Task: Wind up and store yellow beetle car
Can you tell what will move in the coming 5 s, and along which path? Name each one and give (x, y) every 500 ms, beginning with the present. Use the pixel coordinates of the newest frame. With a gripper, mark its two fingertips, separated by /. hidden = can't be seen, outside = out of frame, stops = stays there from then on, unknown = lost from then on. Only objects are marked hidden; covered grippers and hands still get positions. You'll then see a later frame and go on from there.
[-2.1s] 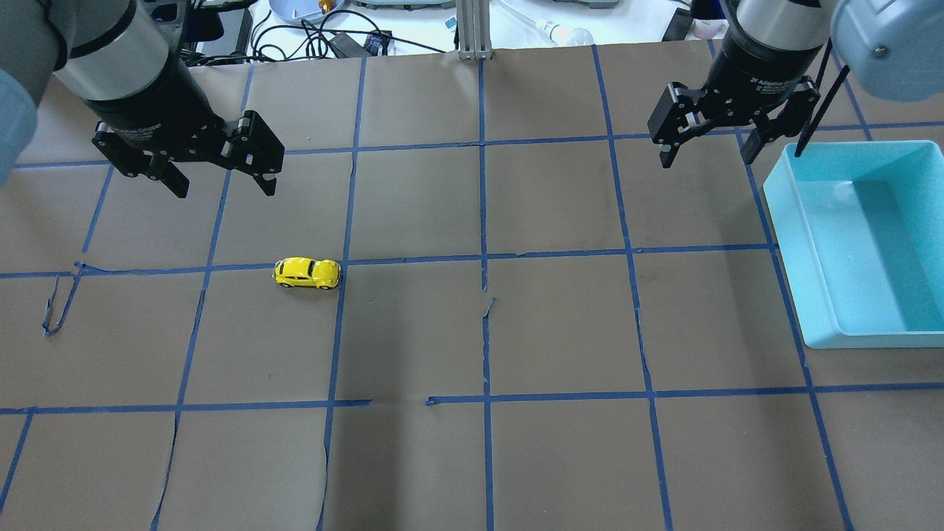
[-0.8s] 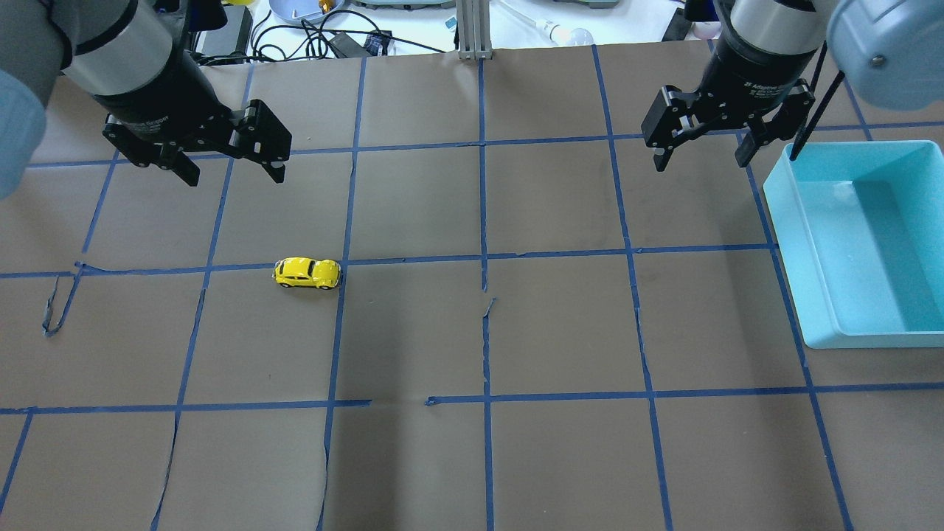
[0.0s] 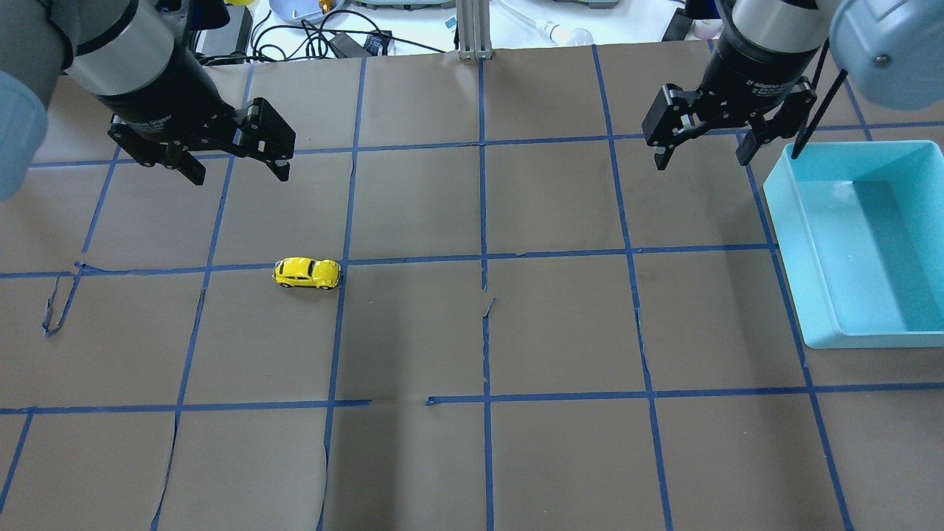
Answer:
robot's left gripper: (207, 179)/(284, 174) (207, 179)/(283, 175) (205, 176)/(281, 177) (226, 181)/(278, 216) (269, 224)/(284, 272) (292, 235)/(289, 282) (306, 231)/(296, 278) (305, 236)/(301, 284) (306, 241)/(302, 288) (302, 247)/(296, 293) (302, 258)/(299, 288)

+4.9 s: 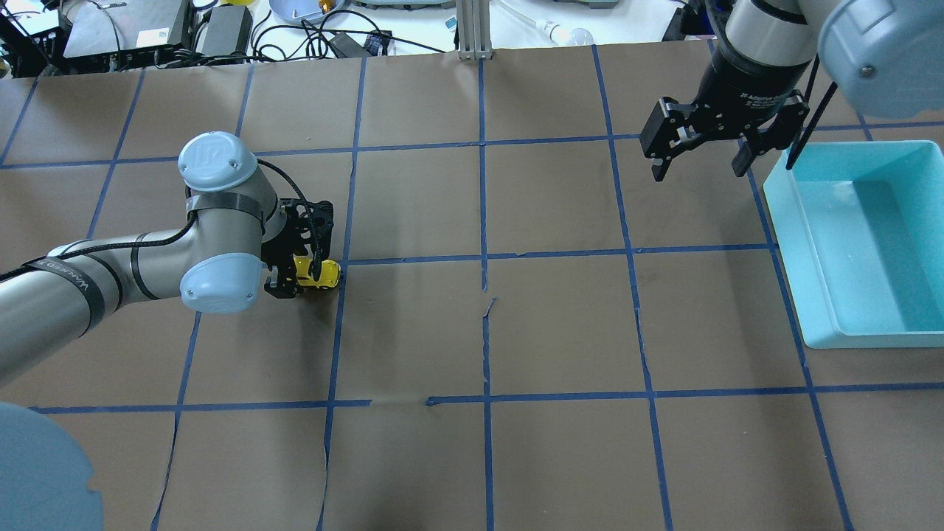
yellow beetle toy car: (307, 273) (307, 273) (307, 273) (306, 273) (298, 273) (279, 273) (259, 274) (240, 274) (234, 276) (258, 280) (421, 304)
robot's left gripper: (302, 252)/(297, 292) (302, 260)/(299, 282) (301, 260)/(299, 283) (302, 262)/(299, 284) (296, 261)/(292, 284) (274, 261)/(270, 283) (254, 260)/(248, 282) (235, 262)/(229, 284) (229, 264)/(222, 286) (224, 248)/(213, 285) (216, 227)/(203, 273)

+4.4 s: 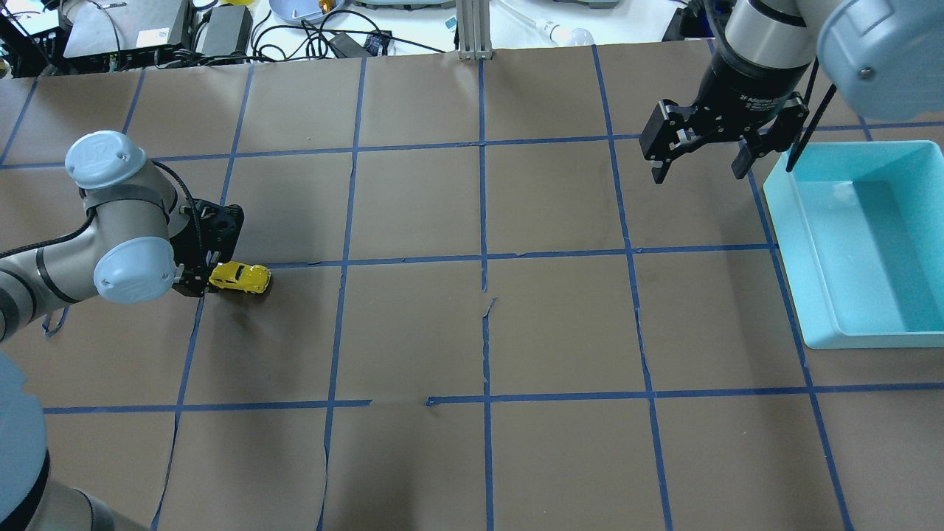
yellow beetle toy car: (239, 277) (401, 301) (564, 325) (698, 344) (748, 351) (783, 357) stops
robot's left gripper: (226, 253)/(215, 287) (216, 228)/(203, 274) (213, 221)/(203, 268) (218, 200)/(230, 245) (212, 178)/(254, 207) (197, 179)/(252, 194) (190, 177)/(256, 183) (222, 186)/(292, 189) (224, 186)/(294, 187) stops
robot's right gripper: (658, 177)/(733, 173) (658, 177)/(733, 173) (659, 177)/(733, 173) (658, 177)/(732, 173) (659, 177)/(733, 173) (663, 187)/(731, 172) (695, 258)/(735, 217) (744, 307)/(771, 257) (748, 341)/(768, 289) (776, 368)/(795, 318) (774, 381)/(793, 331)

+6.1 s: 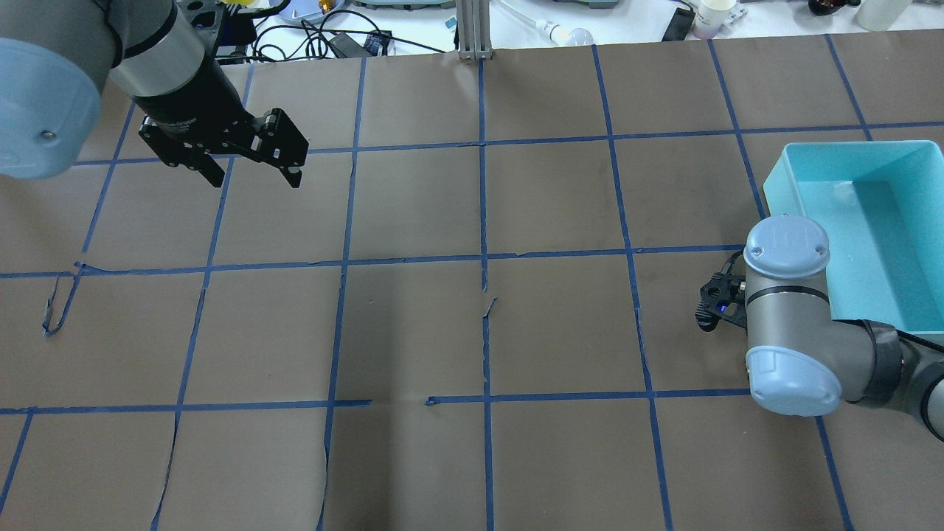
yellow beetle toy car: hidden hidden (757, 333) (759, 313) (813, 221) (894, 192) (897, 203) (868, 236) (852, 251) stops
robot's right gripper: (765, 378)/(778, 347) (755, 366)/(770, 337) (744, 350)/(758, 327) (745, 313)/(758, 292) (790, 221)/(806, 198) (898, 181)/(914, 159) (885, 194)/(905, 179) (855, 220)/(877, 212) (839, 237)/(860, 230) (844, 231)/(887, 219) (883, 210)/(942, 194)

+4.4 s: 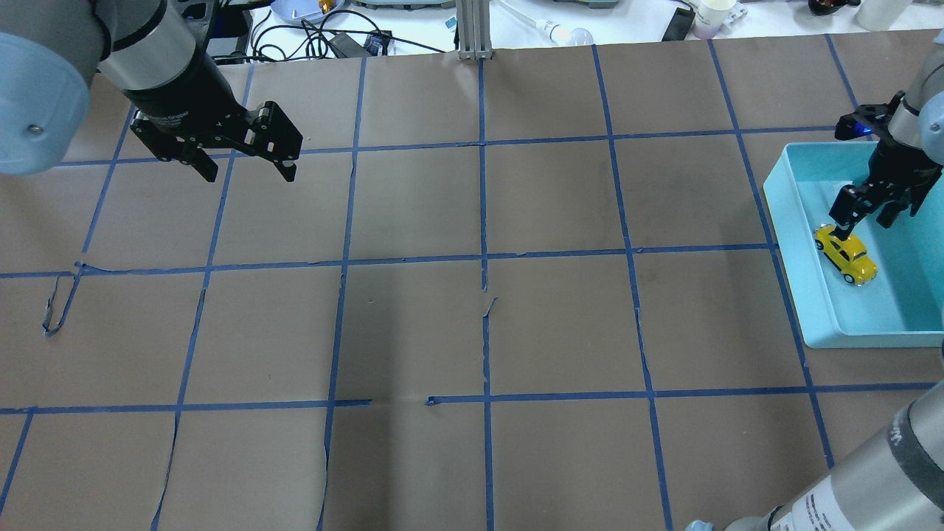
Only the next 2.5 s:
robot's right gripper: (842, 233)/(879, 223) (878, 214)/(936, 197) (852, 182)/(924, 176) (756, 161)/(834, 166) (693, 150)/(772, 153) (677, 159)/(758, 162)

